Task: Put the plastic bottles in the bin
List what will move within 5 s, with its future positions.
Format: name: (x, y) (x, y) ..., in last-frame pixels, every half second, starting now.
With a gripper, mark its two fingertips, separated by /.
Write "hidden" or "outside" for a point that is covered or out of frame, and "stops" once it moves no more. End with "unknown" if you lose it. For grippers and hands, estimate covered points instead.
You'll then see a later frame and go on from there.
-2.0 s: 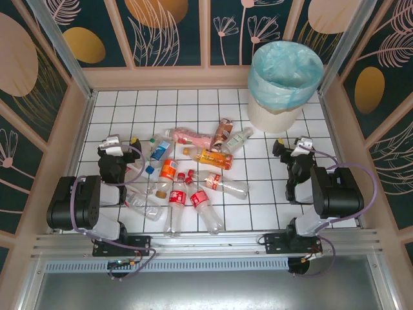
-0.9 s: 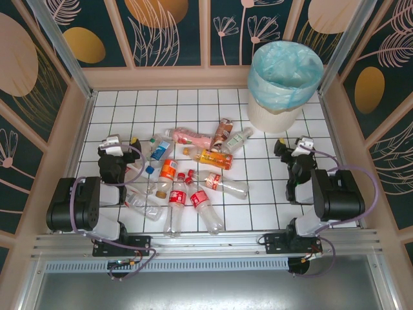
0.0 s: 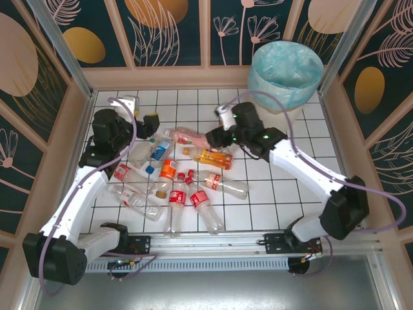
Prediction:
clear bottle with faded red label: (221, 183) (221, 183) (221, 183) (221, 183) (221, 183) (221, 182) (221, 180) (223, 168) (243, 108) (267, 54) hidden
robot's left gripper: (139, 110)/(156, 114) (146, 144)/(162, 151) (146, 145)/(162, 151) (146, 145)/(162, 151) (146, 145)/(162, 151) (145, 145)/(162, 151) (143, 137)/(160, 144) (138, 114)/(158, 121) (153, 65)/(170, 71) (207, 57)/(221, 68) (210, 64)/(223, 76)
robot's right gripper: (209, 134)/(222, 127) (188, 162)/(195, 154) (188, 174)/(195, 165) (189, 177)/(195, 168) (190, 177)/(196, 169) (191, 175)/(195, 170) (190, 170)/(194, 165) (191, 151)/(195, 147) (230, 67)/(236, 65) (269, 4)/(277, 3) (263, 14)/(270, 14)

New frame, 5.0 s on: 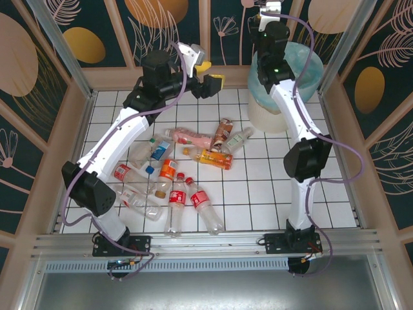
clear bottle with faded red label: hidden (270, 79) (271, 87) hidden hidden (271, 89) stops
robot's left gripper: (210, 64)/(223, 76) (209, 69)/(222, 81) (207, 68)/(221, 80) (196, 72)/(213, 83) (173, 119)/(191, 125) (161, 162)/(178, 164) (157, 179)/(173, 180) stops
robot's right gripper: (263, 15)/(270, 14) (272, 47)/(278, 47) (269, 42)/(281, 43) (252, 34)/(265, 34) (201, 103)/(211, 100) (192, 159)/(201, 155) (188, 176)/(196, 174) (189, 183)/(198, 180) (187, 183)/(196, 180) (190, 184)/(199, 181) (194, 180)/(200, 178)

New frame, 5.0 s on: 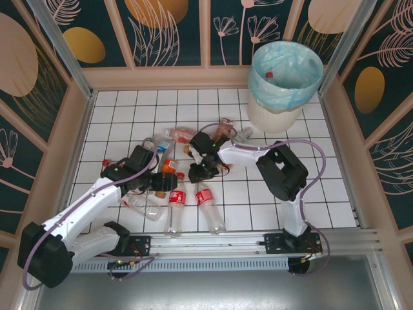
clear cola bottle with red label: (208, 206) (212, 169) (253, 92) (274, 59) (276, 65) (274, 71) (273, 77) hidden (272, 81) stops
robot's left gripper: (158, 182)/(175, 183) (171, 130)/(188, 131) (196, 74)/(211, 77) (224, 66)/(235, 69) (233, 63)/(243, 67) (231, 71)/(242, 75) (230, 71)/(242, 74) (229, 74)/(241, 77) (229, 75)/(241, 78) (228, 74)/(240, 77) (199, 87)/(215, 91)
robot's right gripper: (193, 181)/(199, 179) (199, 143)/(205, 142) (251, 57)/(259, 56) (292, 6)/(302, 7) (284, 17)/(293, 18) (274, 44)/(282, 43) (271, 47)/(278, 46) (277, 64)/(284, 64) (268, 60)/(280, 61) (273, 41)/(286, 42) (221, 62)/(233, 60)

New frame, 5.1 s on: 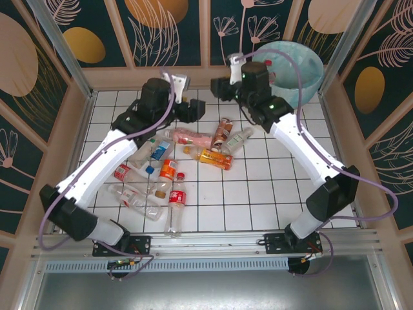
clear cola bottle with red label: (176, 207) (176, 207) (176, 207) (176, 207) (177, 207) (177, 208) (179, 207) (182, 206) (191, 188) (214, 145) (247, 94)
robot's left gripper: (186, 99)/(203, 103) (163, 139)/(181, 143) (158, 168)/(175, 170) (155, 174)/(173, 175) (155, 176)/(172, 177) (154, 175)/(172, 176) (154, 176)/(172, 177) (156, 168)/(174, 170) (162, 145)/(179, 147) (170, 101)/(188, 104) (202, 65)/(217, 69)
robot's right gripper: (213, 81)/(224, 79) (193, 148)/(201, 147) (184, 170)/(192, 170) (180, 176)/(188, 176) (177, 177)/(186, 177) (174, 178)/(183, 178) (175, 180)/(182, 180) (180, 177)/(184, 177) (188, 162)/(193, 161) (216, 110)/(222, 109) (261, 57)/(268, 56)

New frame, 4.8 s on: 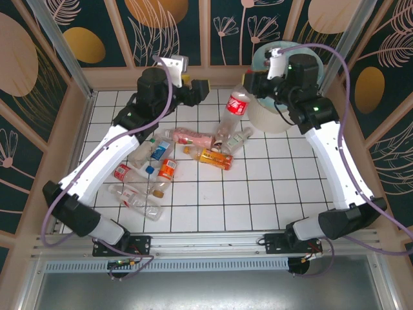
clear cola bottle with red label: (234, 112) (267, 67) (302, 52) (284, 76) hidden hidden (280, 85) stops
robot's left gripper: (189, 77)/(206, 80) (218, 56)/(232, 60) (237, 50)/(249, 53) (239, 70)/(250, 73) (236, 72)/(248, 75) (235, 76)/(247, 78) stops
robot's right gripper: (245, 76)/(251, 75) (293, 30)/(302, 29) (328, 21)/(338, 22) (295, 44)/(304, 44) (277, 56)/(285, 54) (272, 59)/(280, 59) (279, 66)/(286, 66) (282, 68)/(289, 68) (291, 71)/(298, 71) (283, 68)/(290, 67) (269, 68)/(282, 68)

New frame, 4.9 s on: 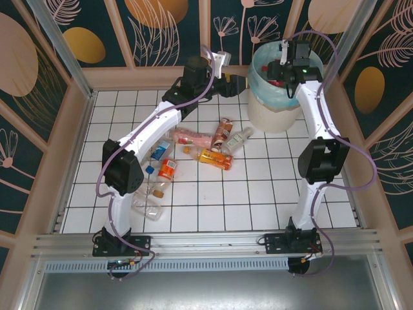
pink-label bottle: (190, 138) (190, 138) (190, 138) (190, 138) (190, 138) (190, 138) (191, 138) (195, 137) stops
robot's left gripper: (234, 77)/(246, 80) (234, 77)/(246, 79) (208, 78)/(223, 81) (160, 130)/(178, 129) (146, 153)/(163, 148) (140, 151)/(158, 145) (139, 152)/(156, 146) (138, 150)/(156, 145) stops
robot's right gripper: (272, 70)/(284, 70) (268, 54)/(282, 56) (226, 63)/(240, 60) (193, 118)/(202, 111) (179, 143)/(188, 136) (166, 127)/(175, 120) (172, 133)/(181, 126) (183, 128)/(193, 122) (178, 130)/(190, 124) (179, 135)/(191, 127) (181, 132)/(190, 126)

